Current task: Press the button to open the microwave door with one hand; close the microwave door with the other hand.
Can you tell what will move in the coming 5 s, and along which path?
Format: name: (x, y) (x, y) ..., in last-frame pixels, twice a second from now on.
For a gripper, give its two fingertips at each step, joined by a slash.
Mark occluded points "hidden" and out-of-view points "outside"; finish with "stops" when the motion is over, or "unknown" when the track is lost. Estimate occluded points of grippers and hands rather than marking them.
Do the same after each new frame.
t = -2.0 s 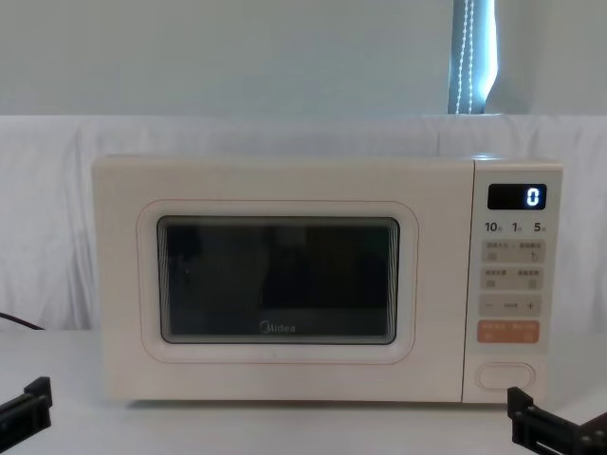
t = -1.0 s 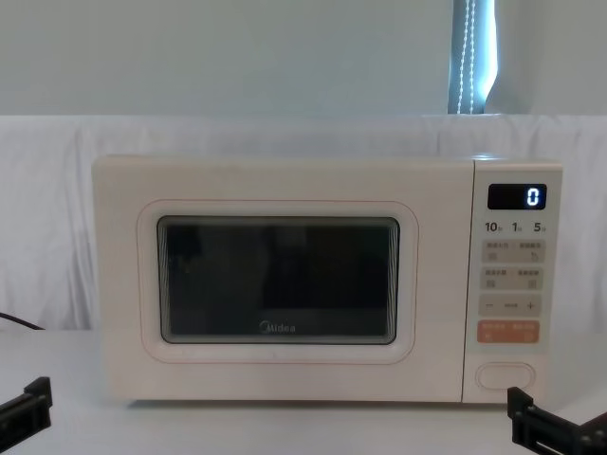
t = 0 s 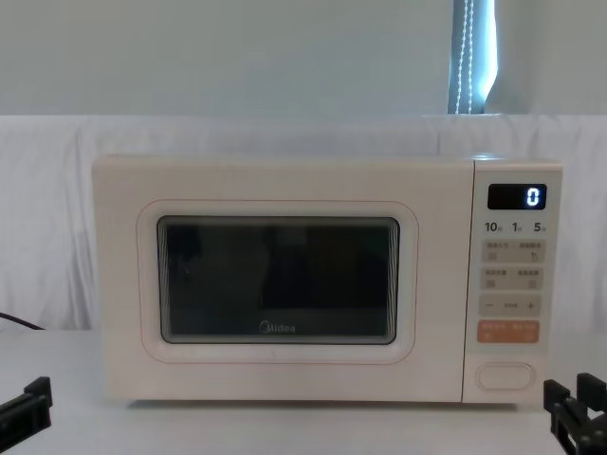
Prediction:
right gripper: (550, 394)/(584, 388) (565, 394)/(576, 392) (552, 396)/(562, 395) (541, 396)/(551, 395) (531, 389)/(541, 387) (521, 383)/(530, 381) (510, 383)/(518, 382) (504, 377)/(513, 377) stops

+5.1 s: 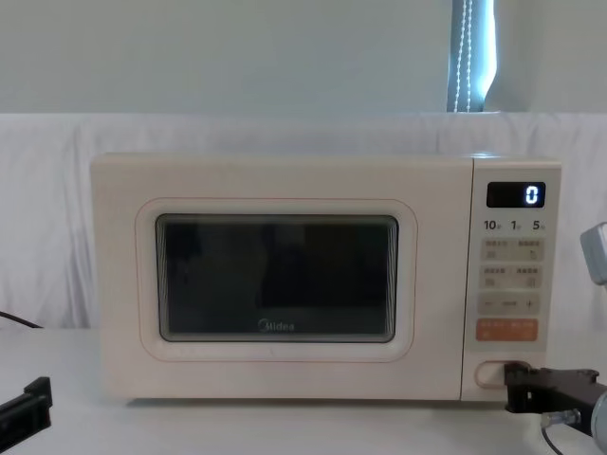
cream microwave door: (283, 280) (283, 280) (283, 280) (262, 302) (218, 313) (159, 316) (147, 317) stops
left gripper: (44, 391)/(0, 381) (44, 391)/(0, 381) (44, 391)/(0, 381) (44, 391)/(0, 381) (44, 391)/(0, 381) (44, 391)/(0, 381) (44, 391)/(0, 381) (44, 391)/(0, 381) (44, 391)/(0, 381) (33, 390)/(0, 382) (21, 389)/(0, 383)
right gripper: (507, 374)/(516, 373) (503, 373)/(511, 372) (502, 372)/(510, 371) (502, 372)/(510, 371) (510, 368)/(518, 367) (523, 363)/(532, 362) (523, 366)/(533, 365) (529, 383)/(538, 382) stops

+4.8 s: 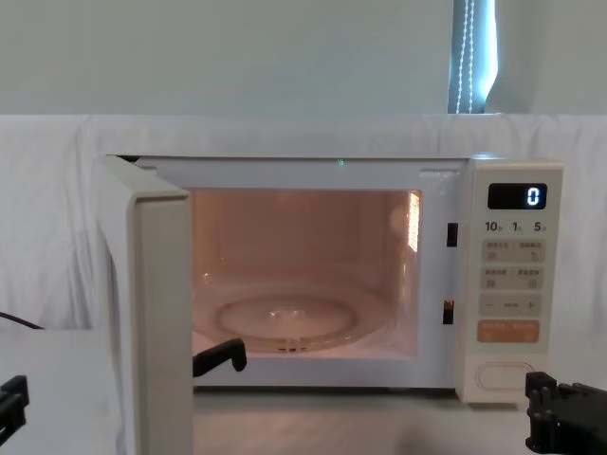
cream microwave door: (147, 317) (147, 317) (147, 317) (149, 317) (153, 317) (157, 317) (218, 315) (258, 311) (278, 307) (285, 302) (288, 298)
left gripper: (21, 389)/(0, 383) outside outside outside outside (107, 218)/(100, 216) (171, 213)/(164, 211) (225, 210)/(217, 209) (283, 207)/(275, 205) (333, 204)/(324, 202) (334, 199)/(325, 197)

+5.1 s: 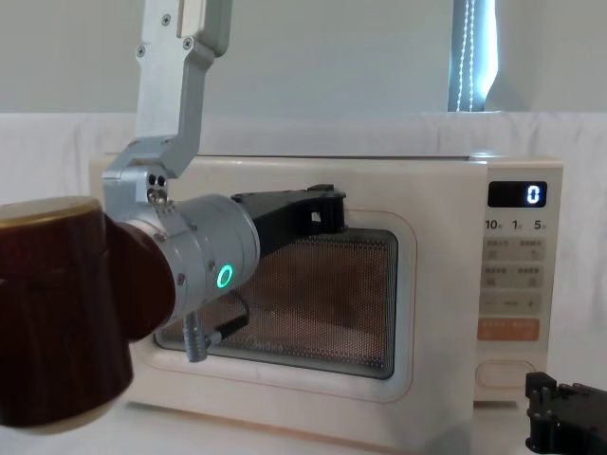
cream microwave door: (288, 298) (289, 293) (289, 290) (288, 287) (287, 285) (286, 283) (285, 283) stops
left gripper: (335, 198)/(325, 196) (316, 191)/(306, 190) (305, 204)/(296, 202) (306, 202)/(296, 200) (314, 195)/(305, 193) (318, 190)/(309, 188) (319, 187)/(310, 185) (319, 188)/(309, 186) (318, 189)/(308, 187) (279, 198)/(270, 196) (241, 207)/(232, 205)

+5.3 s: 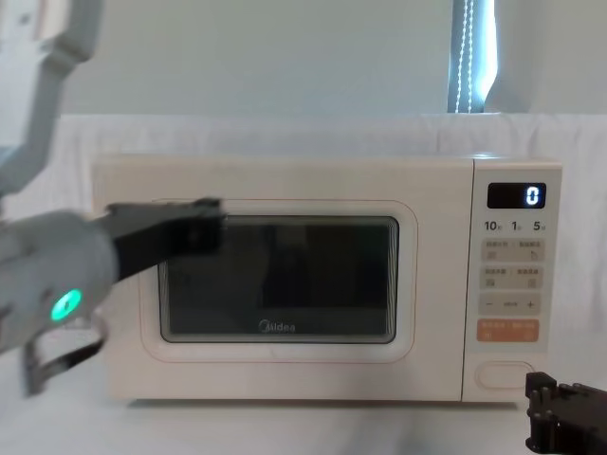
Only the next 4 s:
left gripper: (218, 212)/(210, 210) (127, 271)/(118, 269) (88, 314)/(80, 312) (85, 331)/(77, 329) (86, 329)/(78, 327) (86, 328)/(78, 326) (89, 327)/(74, 325) (108, 327)/(58, 323) (128, 328)/(43, 321)
right gripper: (530, 387)/(540, 386) (530, 387)/(540, 386) (530, 387)/(540, 386) (530, 387)/(540, 386) (526, 386)/(543, 384) (510, 386)/(554, 380) (492, 388)/(571, 377) stops

